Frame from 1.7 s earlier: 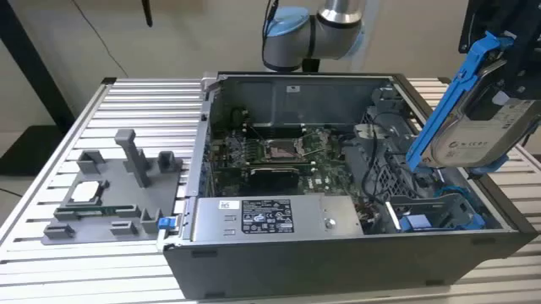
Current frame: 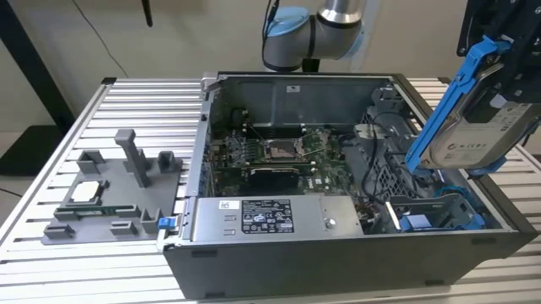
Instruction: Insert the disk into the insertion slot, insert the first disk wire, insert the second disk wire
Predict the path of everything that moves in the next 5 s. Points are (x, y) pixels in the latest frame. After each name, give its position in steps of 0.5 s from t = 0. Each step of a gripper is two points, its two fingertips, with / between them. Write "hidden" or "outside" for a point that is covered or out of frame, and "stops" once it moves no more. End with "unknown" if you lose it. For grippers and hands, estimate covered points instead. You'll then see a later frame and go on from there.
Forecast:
hard disk in blue caddy: (487, 114) (486, 116) (484, 118) (483, 120) (480, 124) (478, 126) (478, 127) (477, 128) stops
gripper: (466, 114)/(466, 114) (466, 114)/(466, 114) (465, 116)/(465, 116) (462, 121)/(462, 121) (459, 125)/(459, 125) (459, 126)/(459, 126) (458, 127)/(458, 127) (457, 128)/(457, 128) stops

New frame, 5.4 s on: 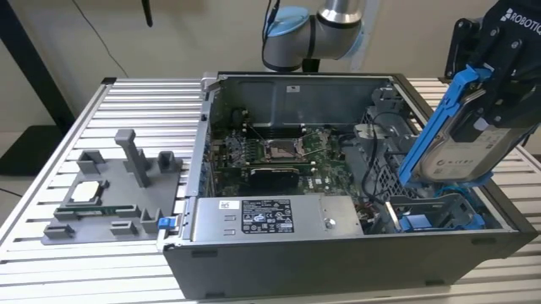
hard disk in blue caddy: (474, 133) (471, 138) (469, 143) (468, 148) (467, 151) (466, 154) (466, 154) (466, 154) (465, 156) (463, 159) (461, 163)
gripper: (454, 133)/(454, 133) (452, 137)/(452, 137) (449, 142)/(449, 142) (450, 146)/(450, 146) (449, 151)/(449, 151) (449, 152)/(449, 152) (448, 152)/(448, 152) (448, 152)/(448, 152) (447, 154)/(447, 154) (446, 157)/(446, 157) (446, 161)/(446, 161)

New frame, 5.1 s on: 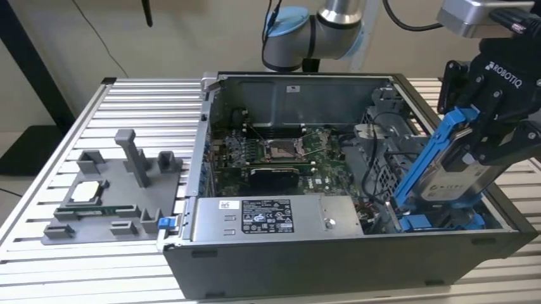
hard disk in blue caddy: (461, 164) (458, 168) (456, 171) (455, 173) (452, 178) (450, 182) (447, 186) (443, 193) (425, 219) (422, 224) (422, 224)
gripper: (446, 162)/(446, 162) (444, 167)/(444, 167) (442, 170)/(442, 170) (440, 172)/(440, 172) (438, 175)/(438, 175) (435, 180)/(435, 180) (431, 184)/(431, 184) (431, 186)/(431, 186) (420, 154)/(456, 207) (423, 150)/(459, 203) (426, 144)/(463, 198)

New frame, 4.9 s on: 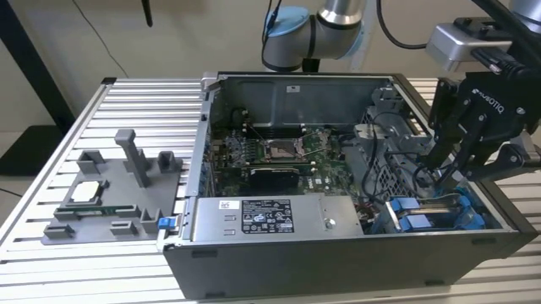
gripper: (425, 145)/(463, 199) (426, 144)/(464, 198) (426, 144)/(463, 197) (423, 141)/(460, 192) (421, 137)/(456, 188) (419, 134)/(453, 184) (417, 132)/(450, 180) (415, 131)/(448, 178) (414, 129)/(446, 176) stops

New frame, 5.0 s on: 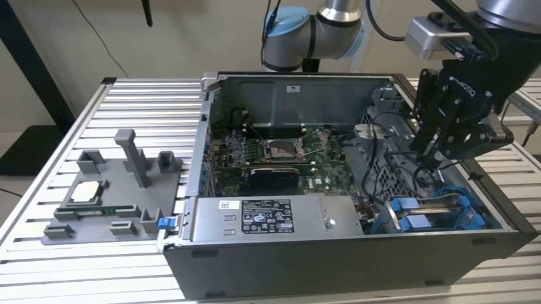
gripper: (412, 131)/(443, 177) (414, 130)/(447, 177) (415, 131)/(449, 177) (424, 157)/(424, 157) (423, 156)/(423, 156) (423, 156)/(423, 156) (424, 158)/(424, 158) (425, 159)/(425, 159) (425, 161)/(425, 161) stops

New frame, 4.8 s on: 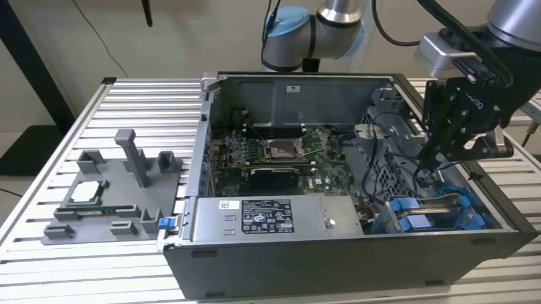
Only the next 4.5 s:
black disk wire: (413, 158) (413, 159) (414, 159) (414, 160) (416, 162) (418, 164) stops
gripper: (426, 163)/(426, 163) (428, 165)/(428, 165) (429, 165)/(429, 165) (430, 167)/(430, 167) (434, 171)/(434, 171) (436, 174)/(436, 174) (436, 174)/(436, 174) (436, 175)/(436, 175) (437, 177)/(437, 177) (438, 181)/(438, 181)

